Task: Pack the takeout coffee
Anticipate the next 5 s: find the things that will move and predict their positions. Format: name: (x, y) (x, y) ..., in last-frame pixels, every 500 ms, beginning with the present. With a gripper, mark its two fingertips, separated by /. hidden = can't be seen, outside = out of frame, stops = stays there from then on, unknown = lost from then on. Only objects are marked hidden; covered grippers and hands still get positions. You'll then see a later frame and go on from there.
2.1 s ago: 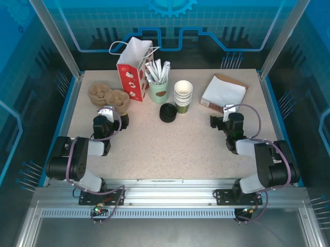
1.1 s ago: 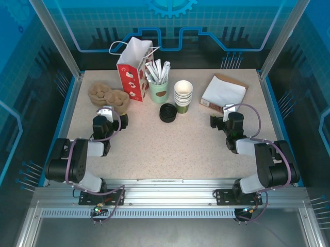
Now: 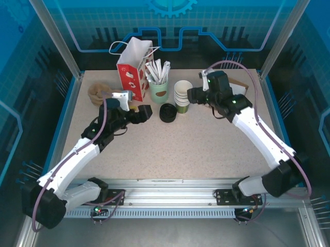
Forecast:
green paper cup: (183, 92) (183, 92) (183, 92) (183, 92) (184, 92) (185, 89) (187, 86) (191, 79) (190, 89) (178, 128) (171, 139)
stack of paper cups: (183, 98) (183, 98) (183, 98) (183, 98) (184, 98) (186, 96) (188, 95) (189, 95) stops
robot's left gripper: (136, 108)/(151, 107) (148, 109)/(163, 110) (148, 110)/(163, 112) (148, 110)/(163, 112) (148, 110)/(163, 112) (148, 110)/(163, 112) (147, 110)/(163, 112) (147, 110)/(162, 113) (143, 111)/(159, 114) (131, 120)/(147, 119) (130, 120)/(147, 120)
robot's right gripper: (191, 92)/(207, 89) (187, 84)/(195, 83) (188, 86)/(193, 85) (190, 86)/(192, 86) (190, 86)/(192, 86) (191, 83)/(193, 82) (197, 79)/(198, 79) (200, 76)/(201, 76) (207, 67)/(208, 67) (185, 120)/(186, 119) (177, 133)/(178, 132)

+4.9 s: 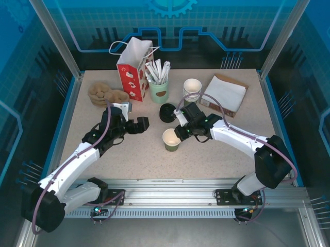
black cup lid: (168, 111) (168, 111) (168, 111) (168, 111) (168, 111) (168, 112) (168, 112) (164, 107) (160, 102) (157, 98) (158, 99)
robot's left gripper: (130, 120)/(147, 120) (132, 121)/(148, 120) (148, 110)/(160, 110) (156, 107)/(163, 108) (159, 110)/(164, 111) (159, 110)/(162, 111) (160, 110)/(162, 110) (156, 102)/(158, 103) (151, 102)/(152, 102) (157, 100)/(157, 100) (158, 101)/(159, 100)
robot's right gripper: (177, 132)/(178, 132) (174, 133)/(180, 130) (180, 115)/(191, 112) (187, 117)/(199, 115) (188, 118)/(199, 116) (188, 120)/(200, 117) (188, 120)/(200, 117) (192, 111)/(207, 108) (175, 99)/(184, 95) (163, 104)/(168, 96) (160, 102)/(164, 94)

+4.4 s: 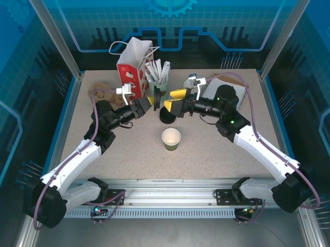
black cup lid: (157, 98) (157, 98) (158, 99) (159, 99) (163, 98) (166, 98) (177, 114) (173, 133) (173, 135) stops
robot's left gripper: (155, 100)/(155, 99) (158, 101)/(158, 101) (159, 101)/(159, 101) (160, 101)/(160, 100) (161, 100)/(161, 100) (160, 103)/(161, 101) (137, 114)/(147, 112) (131, 120)/(144, 120) stops
robot's right gripper: (166, 102)/(171, 94) (160, 103)/(164, 94) (160, 102)/(162, 94) (160, 102)/(162, 94) (160, 101)/(162, 94) (166, 99)/(169, 94) (175, 115)/(185, 112) (168, 135)/(177, 129) (166, 137)/(175, 129) stops

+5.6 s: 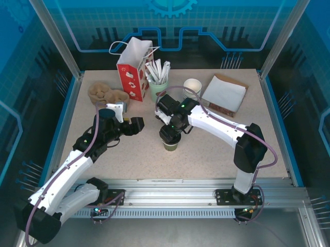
robot's left gripper: (129, 120)/(142, 119) (129, 121)/(142, 120) (129, 121)/(142, 121) (129, 121)/(142, 121) (132, 123)/(144, 124) (133, 125)/(145, 125) (133, 125)/(146, 125) (133, 125)/(146, 126) (135, 129)/(147, 130) (136, 132)/(147, 132) (137, 135)/(148, 135)

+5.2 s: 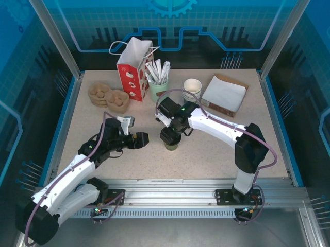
robot's left gripper: (137, 137)/(149, 137) (137, 137)/(148, 137) (138, 138)/(150, 138) (140, 138)/(152, 138) (151, 137)/(163, 136) (158, 136)/(167, 135) (160, 136)/(166, 135) (159, 136)/(168, 135) (152, 127)/(164, 126) (133, 127)/(146, 126) (133, 128)/(146, 127)
robot's right gripper: (168, 140)/(176, 133) (166, 140)/(175, 131) (167, 141)/(177, 131) (166, 140)/(178, 129) (178, 135)/(189, 131) (177, 135)/(185, 134) (177, 136)/(183, 135) (177, 133)/(185, 132) (171, 135)/(184, 127) (167, 139)/(180, 126) (169, 140)/(181, 129)

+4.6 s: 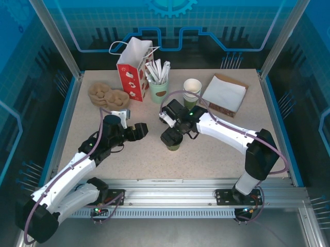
green paper cup: (173, 140) (175, 139) (186, 140) (197, 140) stops
black cup lid: (173, 137) (175, 136) (187, 137) (199, 138) stops
robot's left gripper: (133, 128)/(146, 126) (133, 129)/(146, 127) (133, 129)/(146, 128) (134, 130)/(147, 128) (123, 121)/(136, 117) (101, 100)/(112, 94) (99, 90)/(113, 90) (104, 96)/(115, 97) stops
robot's right gripper: (167, 139)/(180, 126) (170, 140)/(181, 130) (180, 140)/(191, 131) (191, 140)/(205, 132) (184, 133)/(199, 123) (168, 126)/(181, 114) (167, 128)/(180, 115) (166, 129)/(179, 116) stops

